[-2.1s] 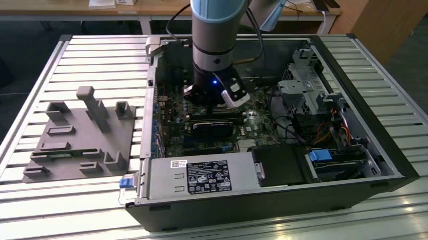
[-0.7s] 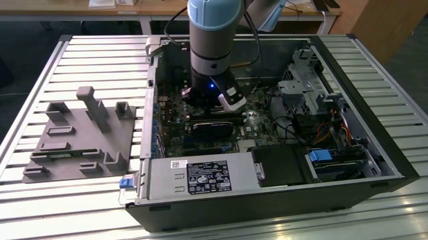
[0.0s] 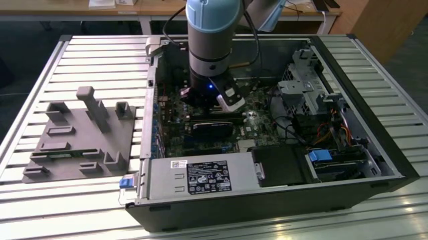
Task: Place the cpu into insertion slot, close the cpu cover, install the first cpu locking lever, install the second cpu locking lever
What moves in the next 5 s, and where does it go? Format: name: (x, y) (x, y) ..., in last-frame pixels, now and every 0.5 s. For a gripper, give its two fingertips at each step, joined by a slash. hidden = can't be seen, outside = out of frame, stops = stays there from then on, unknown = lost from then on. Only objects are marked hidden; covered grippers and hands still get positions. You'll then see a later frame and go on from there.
gripper: (206, 116)/(206, 116) (205, 116)/(205, 116) (205, 115)/(205, 115) (205, 115)/(205, 115) (205, 114)/(205, 114) (205, 112)/(205, 112) (205, 110)/(205, 110) (205, 107)/(205, 107) (205, 105)/(205, 105) (207, 104)/(206, 104) (210, 103)/(210, 103)

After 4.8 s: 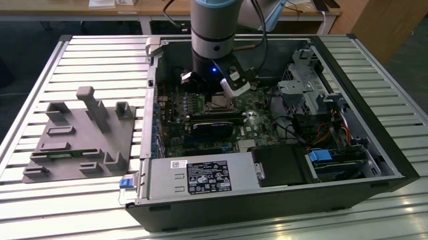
gripper: (208, 104)/(208, 104) (212, 103)/(212, 103) (215, 102)/(215, 102) (216, 101)/(215, 101) (216, 104)/(216, 104) (216, 107)/(216, 107) (215, 109)/(215, 109) (214, 111)/(213, 111) stops

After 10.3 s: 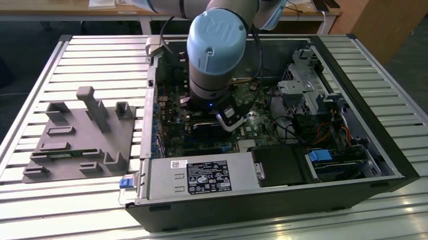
gripper: (205, 116)/(205, 116) (204, 116)/(204, 116) (204, 116)/(204, 116) (203, 117)/(203, 117) (203, 117)/(203, 117) (203, 117)/(203, 117) (203, 117)/(203, 117) (203, 116)/(203, 116) (203, 113)/(203, 113) (203, 110)/(203, 110) (203, 107)/(203, 107)

